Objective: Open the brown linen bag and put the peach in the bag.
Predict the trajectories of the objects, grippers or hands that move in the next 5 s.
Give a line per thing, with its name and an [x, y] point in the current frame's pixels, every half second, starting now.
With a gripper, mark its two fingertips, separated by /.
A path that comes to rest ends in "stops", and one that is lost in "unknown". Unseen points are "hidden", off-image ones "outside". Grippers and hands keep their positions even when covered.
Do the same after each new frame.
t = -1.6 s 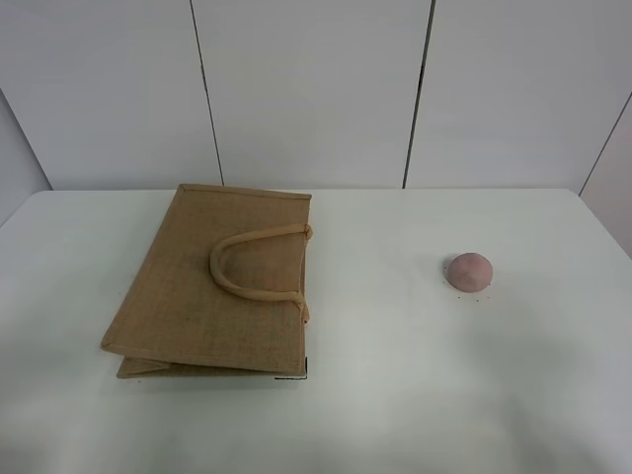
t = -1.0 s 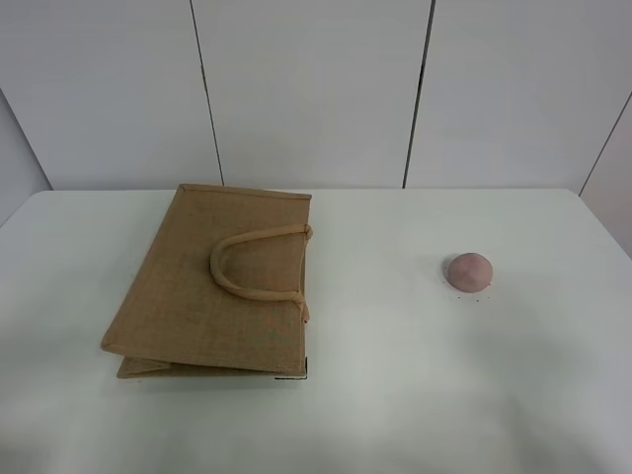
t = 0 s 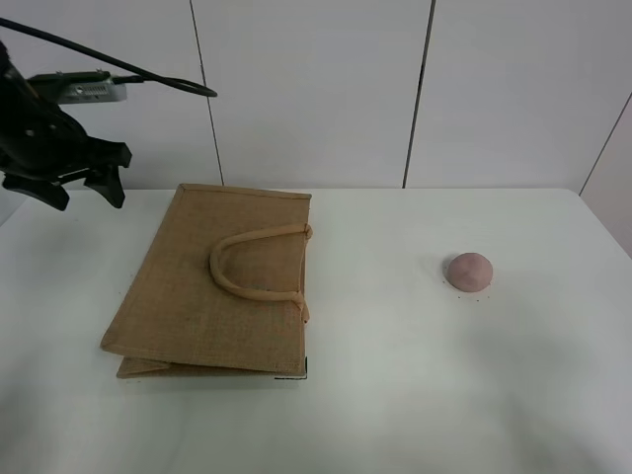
brown linen bag: [219, 282] [219, 282] [219, 282] [219, 283] [219, 284] [219, 281] [219, 274] [217, 269] stops
left gripper: [63, 209]/[120, 207] [117, 233]/[168, 233] [171, 257]/[217, 258] [204, 273]/[239, 274] [210, 277]/[226, 278] [203, 209]/[213, 211] [178, 124]/[189, 126] [168, 103]/[179, 105] stops
right gripper: outside outside outside outside outside outside outside outside outside [451, 253]/[510, 250] [444, 274]/[488, 272]

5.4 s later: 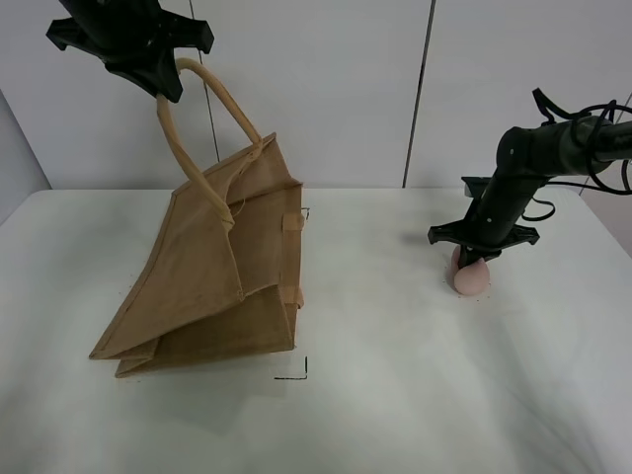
pink peach: [470, 271] [405, 175] [290, 199] [251, 226] [235, 245] [231, 258] [225, 261] stops
left gripper: [165, 100]/[177, 102] [156, 87]/[168, 89] [151, 79]/[163, 81] stops
right gripper: [459, 267]/[468, 264] [392, 174]/[399, 170] [277, 195]/[282, 190] [239, 225]/[242, 215] [223, 247]/[229, 236] [224, 252]/[242, 238] [263, 236]/[300, 217] [348, 229]/[402, 213] [439, 216]/[495, 210] [496, 234]/[560, 232] [545, 294]/[628, 291]

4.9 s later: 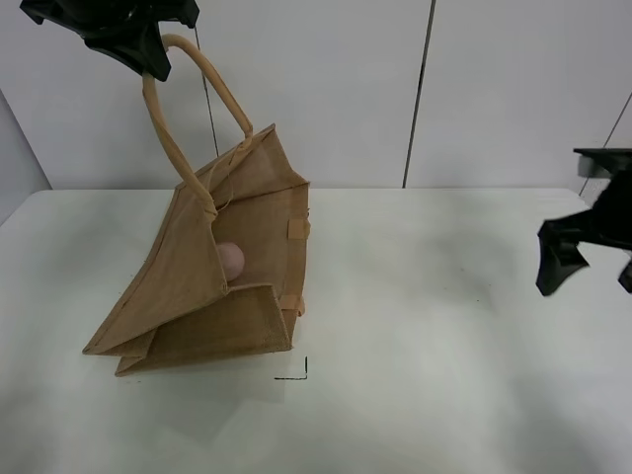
brown linen bag: [216, 267] [216, 267] [216, 267] [218, 270] [220, 284] stops
left gripper: [152, 78]/[164, 80] [152, 78]/[164, 80] [152, 78]/[164, 80] [161, 93]/[173, 95] [204, 185]/[221, 187] [198, 229]/[235, 231] [134, 197]/[177, 200] [91, 196]/[134, 195] outside outside outside

